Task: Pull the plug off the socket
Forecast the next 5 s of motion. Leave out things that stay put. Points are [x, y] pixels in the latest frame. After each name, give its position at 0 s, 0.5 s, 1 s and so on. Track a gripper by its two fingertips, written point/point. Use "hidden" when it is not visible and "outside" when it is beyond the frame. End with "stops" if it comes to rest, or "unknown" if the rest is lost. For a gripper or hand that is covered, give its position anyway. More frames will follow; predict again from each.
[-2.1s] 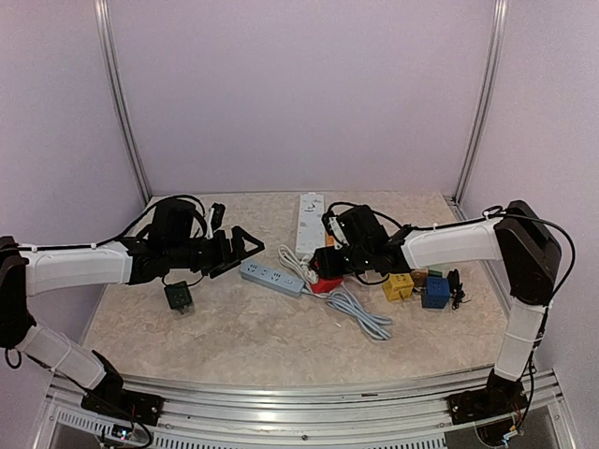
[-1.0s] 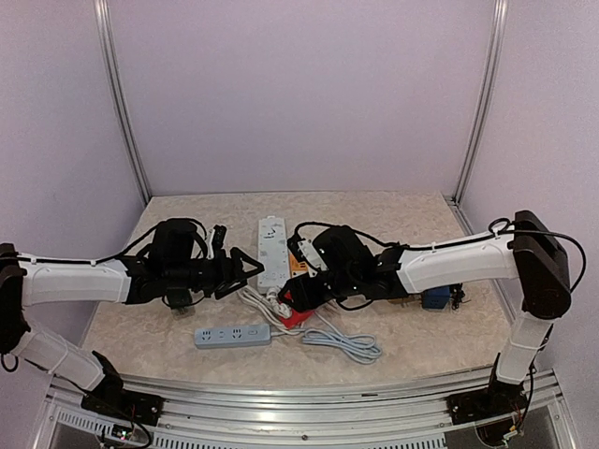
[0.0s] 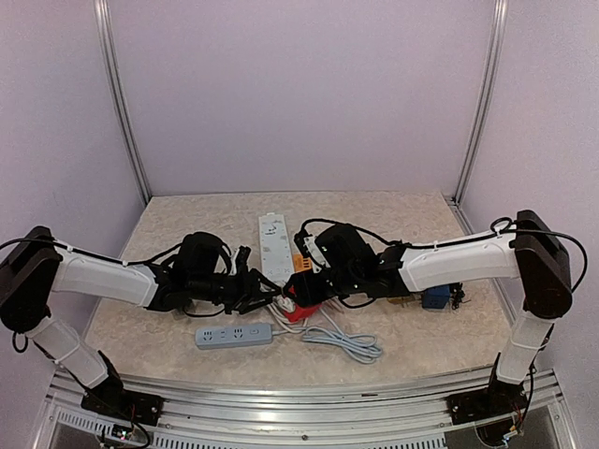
robot's left gripper: [272, 300]/[280, 291] [278, 299]/[285, 292] [284, 297]/[287, 294] [285, 297]/[288, 294] [287, 294]/[290, 291] [287, 294]/[289, 291] [279, 293]/[282, 291] [281, 291]/[284, 288] stops

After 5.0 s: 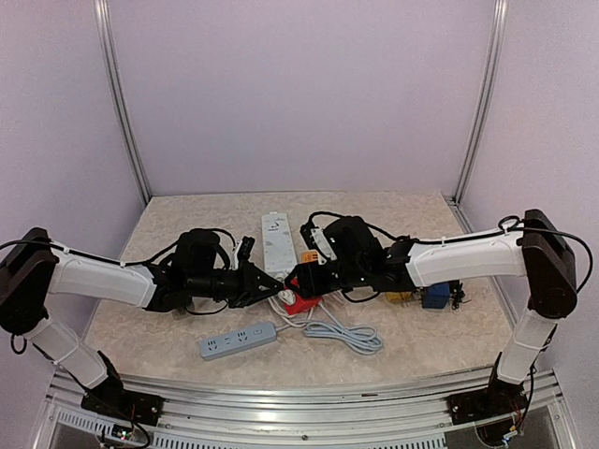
red cube socket: [300, 298] [304, 297] [315, 295] [321, 295] [315, 297] [313, 299] [313, 299] [314, 295] [311, 288] [299, 278] [300, 275]
long white power strip: [279, 245] [277, 244] [277, 242] [268, 238] [238, 231] [209, 233] stops
light blue power strip: [238, 340] [238, 340] [251, 334] [255, 329] [255, 329] [255, 329] [255, 329] [255, 329] [251, 329] [241, 329] [239, 328]
orange power strip: [312, 266] hidden hidden hidden [326, 268] [325, 268] [325, 268] [325, 265] [324, 261] [316, 262] [309, 268]
bundled white cord: [289, 305] [292, 303] [298, 296] [296, 289] [286, 289] [282, 291] [281, 290] [282, 288] [280, 284] [267, 276] [266, 274]
coiled light blue cable: [345, 336] [346, 334] [357, 332] [361, 333] [361, 331] [361, 331] [361, 331] [361, 331] [354, 328] [337, 322] [336, 317]
robot's left gripper: [278, 288]/[280, 286] [276, 290]/[278, 288] [268, 295]/[271, 293] [246, 277]/[249, 274] [180, 250]/[182, 247] [157, 265]/[160, 262] [151, 277]/[165, 262] [134, 262]/[155, 241] [201, 277]/[220, 261] [237, 269]/[257, 255] [250, 274]/[270, 258]
robot's right gripper: [289, 281]/[309, 276] [287, 281]/[310, 273] [304, 280]/[328, 270] [307, 281]/[329, 271] [301, 285]/[322, 274] [300, 286]/[320, 275] [300, 287]/[320, 275] [305, 277]/[325, 269] [302, 271]/[322, 268] [293, 264]/[309, 260] [297, 254]/[309, 250]

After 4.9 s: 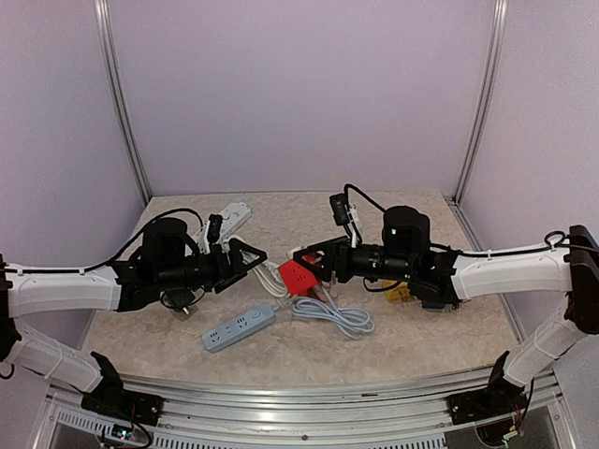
red cube socket: [299, 275] [302, 277] [304, 278] [298, 286] [287, 297] [286, 297] [286, 297] [286, 295] [287, 290] [289, 282] [292, 273]
orange power strip: [309, 268] [310, 268] [310, 268] [305, 268] [297, 268] [297, 268] [297, 268] [297, 268] [296, 267] [291, 265] [282, 263]
bundled white cord: [266, 275] [267, 272] [267, 268] [260, 273] [249, 285] [249, 285] [249, 285] [248, 284] [250, 282] [253, 280] [256, 277]
coiled light blue cable: [336, 317] [338, 318] [338, 319] [334, 325] [328, 333] [328, 333] [328, 334] [327, 333] [326, 329] [325, 319] [323, 310]
robot's left gripper: [246, 271]/[265, 256] [257, 269]/[272, 257] [267, 262]/[274, 256] [270, 261]/[274, 259] [252, 281]/[256, 277] [251, 280]/[255, 275] [251, 280]/[255, 275] [251, 279]/[255, 275] [251, 277]/[255, 273] [252, 275]/[256, 271] [254, 272]/[258, 267]
robot's right gripper: [295, 254]/[308, 250] [300, 254]/[312, 250] [302, 254]/[314, 250] [303, 254]/[315, 252] [308, 253]/[332, 247] [296, 296]/[318, 289] [287, 307]/[307, 306] [287, 308]/[302, 308] [284, 302]/[301, 301] [287, 290]/[303, 289] [289, 276]/[301, 281]

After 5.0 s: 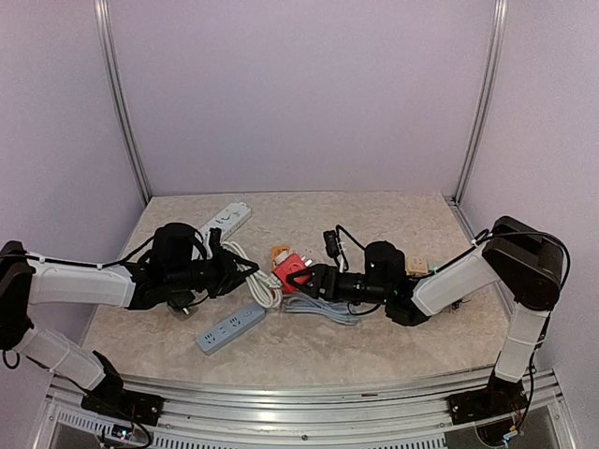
red cube socket: [292, 273] [294, 271] [293, 272] [290, 270] [290, 267] [289, 265] [293, 264] [303, 264] [317, 250] stops
light blue power strip: [230, 328] [230, 329] [226, 332] [223, 334] [222, 334] [223, 334] [231, 334] [246, 333] [274, 325] stops
orange power strip: [283, 263] [278, 264] [274, 267] [273, 268] [272, 269] [271, 270] [272, 271] [273, 273] [277, 285] stops
bundled white cord: [256, 277] [257, 278] [255, 280] [251, 279] [252, 276] [253, 275] [257, 277] [268, 281] [296, 278] stops
coiled light blue cable: [323, 310] [323, 308] [321, 311] [318, 313] [316, 312] [316, 311] [325, 309] [344, 305] [371, 281] stops
robot's left gripper: [254, 272]/[257, 268] [258, 269]/[260, 264] [252, 273]/[255, 268] [249, 272]/[251, 266] [250, 267]/[251, 261] [252, 267]/[253, 261] [251, 270]/[253, 265] [229, 256]/[253, 242] [240, 240]/[271, 264] [282, 258]/[309, 287] [289, 253]/[309, 272]
robot's right gripper: [288, 277]/[301, 282] [291, 264]/[299, 275] [302, 257]/[313, 267] [307, 253]/[317, 262] [298, 271]/[310, 279] [288, 264]/[299, 272] [292, 261]/[300, 268] [303, 259]/[321, 262] [315, 242]/[334, 243] stops

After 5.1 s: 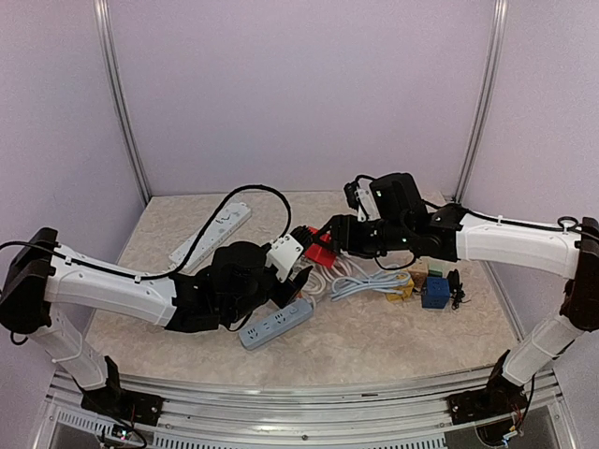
bundled white cord: [299, 278] [296, 275] [293, 275] [293, 277] [293, 280] [294, 282] [295, 284] [296, 285] [298, 287] [302, 289] [305, 291]
robot's left gripper: [292, 251]/[311, 269] [287, 255]/[306, 272] [292, 259]/[303, 271] [293, 262]/[302, 273] [294, 266]/[303, 278] [293, 268]/[302, 279] [297, 268]/[307, 277] [297, 272]/[306, 282] [296, 274]/[304, 283] [299, 277]/[307, 285] [302, 277]/[309, 285]
robot's right gripper: [316, 237]/[336, 242] [314, 234]/[334, 240] [304, 234]/[324, 239] [304, 237]/[324, 240] [306, 240]/[326, 242] [306, 241]/[325, 245] [312, 237]/[332, 243] [311, 240]/[330, 245] [308, 240]/[327, 242] [314, 241]/[333, 245] [314, 241]/[333, 243]

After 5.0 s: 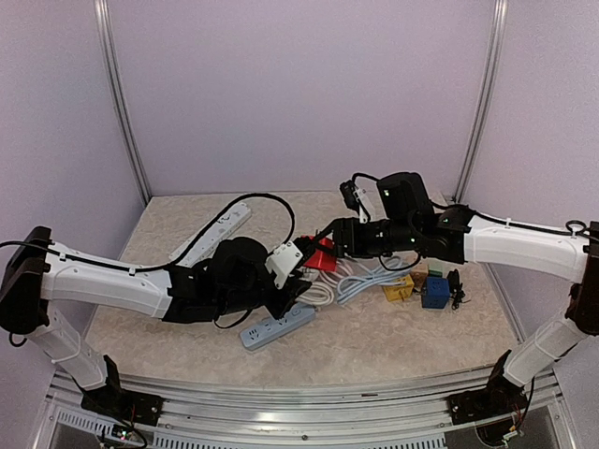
robot's left gripper: [302, 277]/[309, 285] [300, 274]/[306, 282] [294, 271]/[306, 286] [301, 281]/[305, 287] [304, 285]/[308, 291] [302, 292]/[305, 298] [308, 291]/[312, 296] [310, 287]/[314, 293] [303, 290]/[306, 296] [300, 294]/[303, 300] [312, 283]/[316, 288]
robot's right gripper: [314, 241]/[333, 243] [311, 239]/[327, 239] [306, 241]/[321, 242] [306, 241]/[321, 242] [309, 243]/[323, 242] [308, 249]/[322, 249] [313, 243]/[331, 246] [314, 241]/[331, 241] [312, 249]/[325, 247] [313, 255]/[325, 254] [319, 233]/[336, 235]

